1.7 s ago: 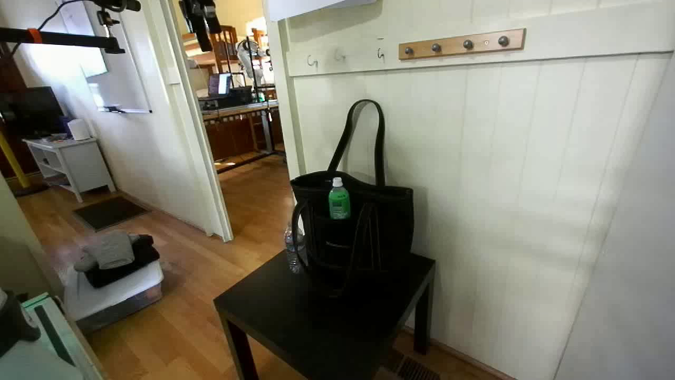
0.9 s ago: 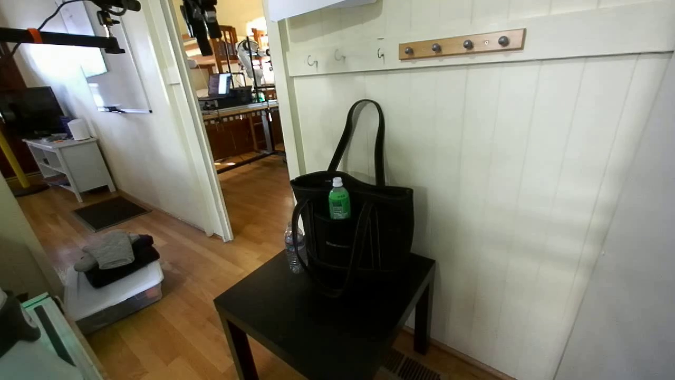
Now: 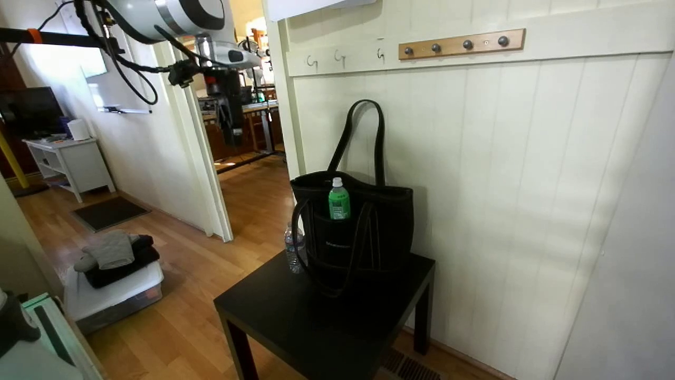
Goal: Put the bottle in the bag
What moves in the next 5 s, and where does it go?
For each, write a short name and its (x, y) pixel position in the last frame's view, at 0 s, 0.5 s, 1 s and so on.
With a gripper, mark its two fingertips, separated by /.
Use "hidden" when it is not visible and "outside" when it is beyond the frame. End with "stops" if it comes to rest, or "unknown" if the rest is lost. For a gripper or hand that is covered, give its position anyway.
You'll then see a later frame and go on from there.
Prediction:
gripper: (241, 145)/(232, 145) (257, 165)/(246, 159) (258, 171)/(247, 165) (258, 188)/(248, 181) (268, 204)/(258, 196) (274, 215)/(262, 207) (288, 217)/(275, 210) (292, 221)/(279, 214) (295, 224)/(282, 218) stops

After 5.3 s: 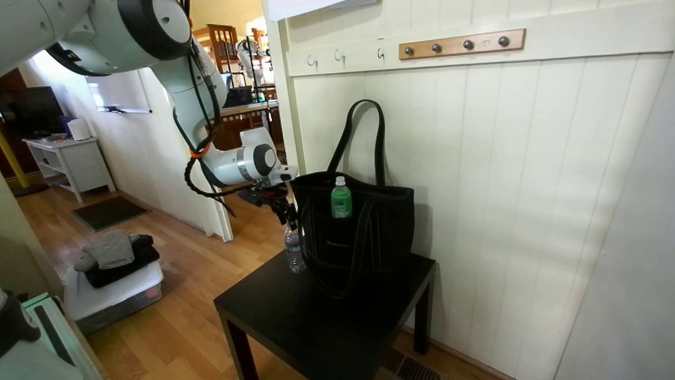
clear water bottle: (295, 247) (292, 245) (291, 241) (289, 237) (278, 225) (263, 215) (258, 203) (277, 197) (297, 191) (310, 187) (319, 187)
gripper: (295, 227)/(286, 223) (294, 227)/(288, 224) (294, 227)/(289, 225) (291, 220)/(286, 217) (280, 205)/(275, 203) (266, 192)/(261, 191) (262, 178)/(257, 178) (275, 168)/(271, 168) (295, 163)/(291, 163) (309, 161)/(304, 160) (318, 163)/(313, 162)

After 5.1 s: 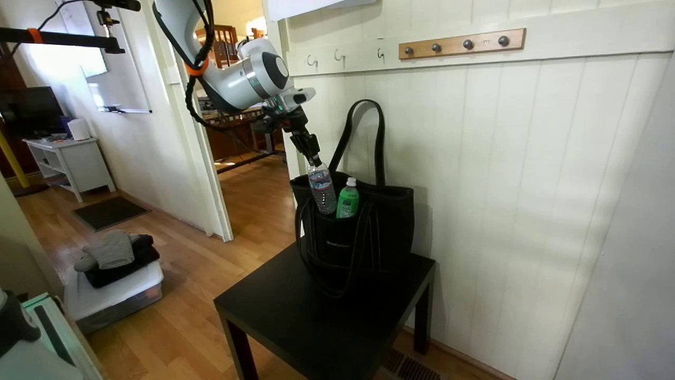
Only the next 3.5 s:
clear water bottle: (322, 187) (323, 193) (323, 199) (324, 206) (327, 210) stops
gripper: (320, 164)/(315, 163) (322, 170)/(317, 168) (322, 179)/(316, 178) (325, 189)/(319, 188) (327, 197)/(321, 195) (325, 192)/(311, 187) (315, 184)/(301, 181) (307, 176)/(293, 176)

